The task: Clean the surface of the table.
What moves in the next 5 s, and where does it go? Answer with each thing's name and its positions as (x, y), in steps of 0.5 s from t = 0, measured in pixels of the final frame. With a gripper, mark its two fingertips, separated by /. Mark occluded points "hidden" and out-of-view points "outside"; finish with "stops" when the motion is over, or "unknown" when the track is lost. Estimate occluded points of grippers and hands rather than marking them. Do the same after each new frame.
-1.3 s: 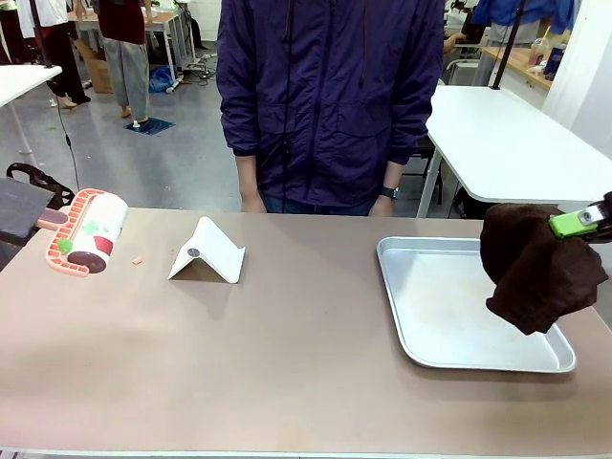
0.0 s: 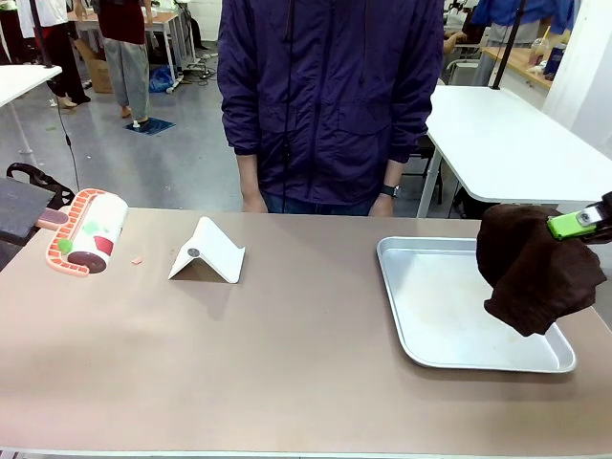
lint roller with black handle: (67, 226) (134, 200) (189, 207) (212, 229) (219, 241) (220, 242) (218, 241) (214, 241) stops
dark brown cloth: (536, 268) (437, 258) (357, 250) (330, 284) (326, 300) (328, 298) (329, 299) (329, 302) (339, 305) (344, 306) (344, 306)
robot's left gripper: outside (75, 177)/(71, 186) (162, 189)/(154, 194) (200, 210)/(192, 213) (205, 224)/(196, 226) (209, 218)/(200, 220) (209, 213)/(191, 217) (208, 209)/(182, 215) (198, 187)/(156, 200) (126, 154)/(89, 184) (4, 168)/outside
robot's right gripper: (544, 235)/(547, 231) (449, 232)/(450, 229) (355, 220)/(354, 217) (320, 270)/(319, 268) (330, 278)/(328, 276) (332, 275)/(330, 274) (334, 278)/(333, 276) (336, 282)/(332, 276) (373, 275)/(358, 267) (435, 260)/(416, 255) (530, 278)/(529, 259)

